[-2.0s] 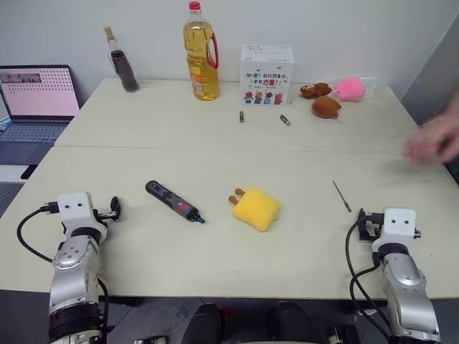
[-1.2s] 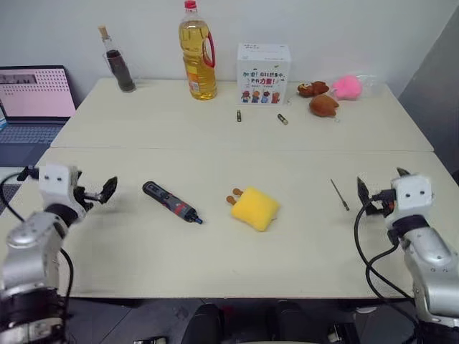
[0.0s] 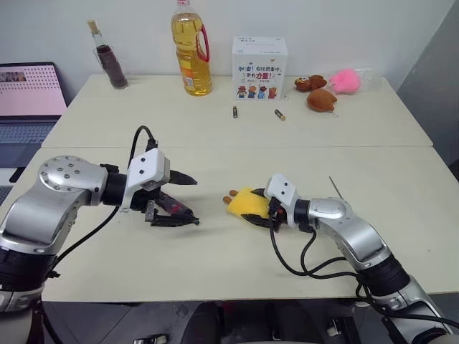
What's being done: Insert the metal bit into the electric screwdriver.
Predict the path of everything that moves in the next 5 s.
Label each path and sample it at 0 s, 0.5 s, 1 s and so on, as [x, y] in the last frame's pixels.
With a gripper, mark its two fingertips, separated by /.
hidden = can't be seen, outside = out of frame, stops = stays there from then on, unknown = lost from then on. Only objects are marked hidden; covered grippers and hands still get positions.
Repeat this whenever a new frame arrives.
yellow plush toy: [248, 205] [274, 144] [299, 84] [303, 106] [297, 141] [299, 149] stops
black electric screwdriver: [167, 204] [167, 204] [167, 204] [166, 204] [169, 203] [169, 203] [169, 203] [169, 203] [169, 203] [188, 185] [227, 160]
left gripper: [198, 183]/[199, 220] [202, 156]/[209, 193] [207, 130]/[218, 166] [196, 136]/[207, 171] [185, 144]/[193, 179] [182, 163]/[182, 196] [187, 183]/[179, 213] [191, 199]/[177, 226] [187, 206]/[177, 222] [204, 180]/[200, 194] [237, 140]/[244, 151]
right gripper: [241, 216]/[250, 191] [267, 155]/[276, 134] [293, 94]/[301, 77] [290, 112]/[303, 94] [277, 146]/[293, 123] [272, 192]/[285, 163] [269, 223]/[282, 191] [265, 247]/[278, 214] [262, 244]/[275, 211] [259, 220]/[274, 187] [265, 188]/[285, 157]

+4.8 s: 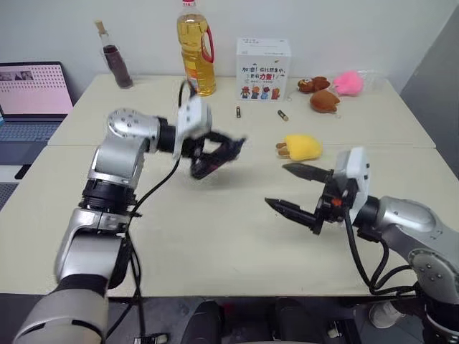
black electric screwdriver: [217, 158] [243, 162] [247, 167] [241, 170] [240, 170] [240, 172] [240, 173] [254, 162] [266, 166] [267, 173] [266, 171]
metal screwdriver bit: hidden hidden [340, 191] [339, 191] [336, 191] [335, 191] [331, 193] [311, 151] [290, 105] [280, 97] [277, 98]
left gripper: [231, 140]/[234, 153] [247, 140]/[258, 150] [247, 144]/[261, 152] [240, 147]/[254, 155] [239, 148]/[253, 155] [240, 150]/[253, 157] [240, 151]/[253, 159] [252, 138]/[268, 146] [264, 142]/[280, 150] [265, 149]/[281, 158] [265, 147]/[279, 156]
right gripper: [264, 199]/[282, 166] [266, 172]/[290, 145] [283, 162]/[309, 142] [318, 183]/[341, 167] [331, 193]/[350, 179] [328, 191]/[342, 183] [327, 192]/[334, 189] [308, 150]/[312, 147] [287, 105]/[291, 101] [276, 96]/[281, 93] [273, 97]/[278, 93]

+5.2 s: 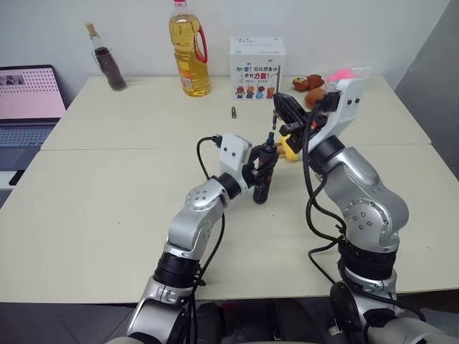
metal screwdriver bit: [277, 97] [277, 100] [274, 104] [277, 105] [280, 105] [282, 107] [283, 112] [285, 115] [285, 117] [286, 119] [288, 120]
left gripper: [265, 146]/[278, 154] [266, 146]/[279, 154] [266, 146]/[279, 154] [266, 146]/[279, 154] [267, 147]/[279, 155] [268, 148]/[280, 156] [268, 149]/[279, 157] [270, 150]/[280, 158] stops
right gripper: [273, 96]/[278, 92] [273, 98]/[278, 95] [271, 101]/[276, 98] [274, 102]/[279, 99] [276, 104]/[281, 101] [278, 107]/[283, 104] [280, 111]/[285, 108] [283, 114]/[288, 111] [282, 117]/[287, 114] [284, 119]/[289, 116] [285, 121]/[291, 119]

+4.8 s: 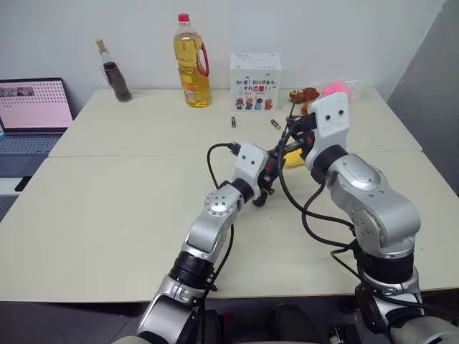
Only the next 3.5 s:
black electric screwdriver: [270, 173] [269, 174] [268, 174] [262, 172] [254, 168] [254, 167] [230, 143] [196, 148]
metal screwdriver bit: [288, 120] [289, 119] [289, 118] [281, 115] [268, 109] [272, 107] [248, 76] [242, 103]
left gripper: [273, 152]/[284, 160] [273, 152]/[283, 160] [272, 152]/[283, 160] [265, 149]/[277, 157] [255, 144]/[267, 151] [255, 142]/[268, 149] [231, 117]/[246, 124] [211, 126]/[219, 140]
right gripper: [286, 120]/[291, 117] [284, 124]/[290, 121] [282, 128]/[288, 125] [273, 139]/[281, 134] [256, 155]/[270, 147] [260, 157]/[287, 146] [293, 140]/[319, 133] [295, 160]/[317, 137]

